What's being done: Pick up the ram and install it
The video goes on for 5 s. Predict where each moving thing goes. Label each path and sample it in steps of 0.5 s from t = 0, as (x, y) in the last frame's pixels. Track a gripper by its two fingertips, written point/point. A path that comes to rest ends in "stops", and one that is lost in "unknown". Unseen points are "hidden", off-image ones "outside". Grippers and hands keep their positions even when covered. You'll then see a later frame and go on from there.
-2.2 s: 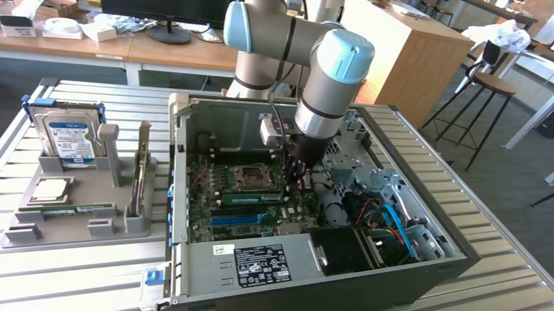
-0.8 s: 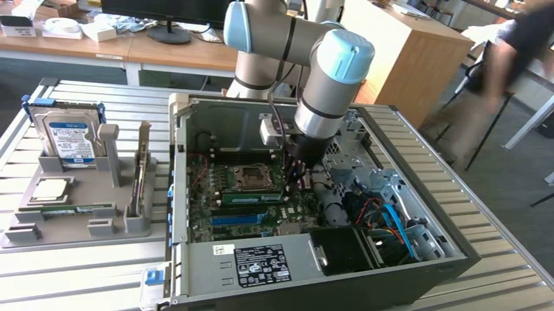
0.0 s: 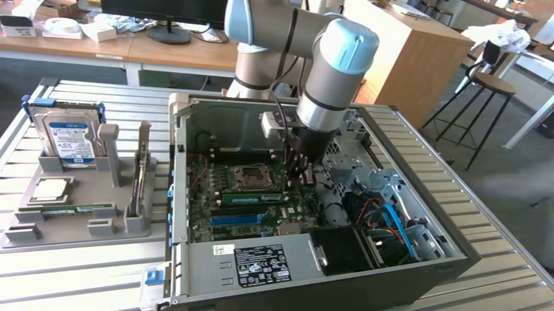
robot gripper: (287, 188)/(286, 185) (288, 186)/(287, 183) (289, 184)/(287, 181) (284, 184)/(282, 180) (277, 183)/(275, 180) (268, 184)/(267, 180) (260, 184)/(259, 181) (253, 184)/(252, 181) (247, 185)/(246, 181) (243, 185)/(242, 181) (241, 185)/(240, 181)

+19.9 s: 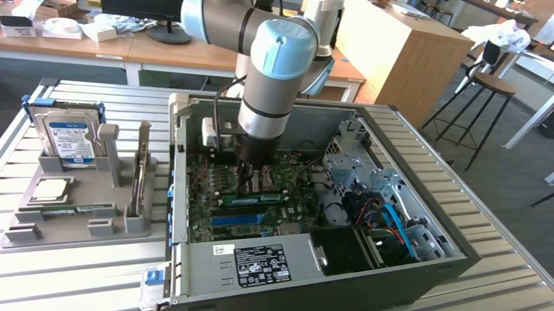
robot gripper: (238, 196)/(237, 193) (239, 192)/(238, 188) (239, 188)/(238, 184) (240, 183)/(239, 180) (241, 179)/(240, 176) (241, 175)/(240, 172) (242, 170)/(241, 167) (243, 165)/(242, 162) (244, 161)/(243, 157) (244, 156)/(243, 153) (245, 153)/(244, 150)

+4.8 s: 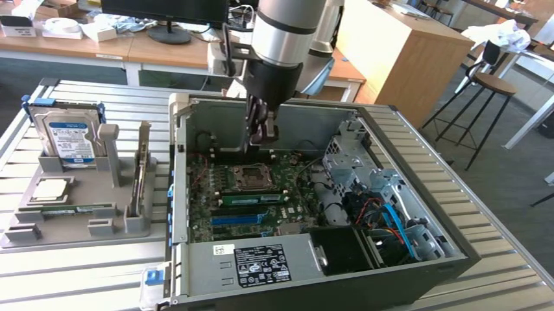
robot gripper: (245, 154)/(244, 150) (246, 153)/(245, 149) (248, 152)/(248, 149) (253, 152)/(252, 149) (260, 152)/(259, 149) (266, 152)/(266, 149) stops

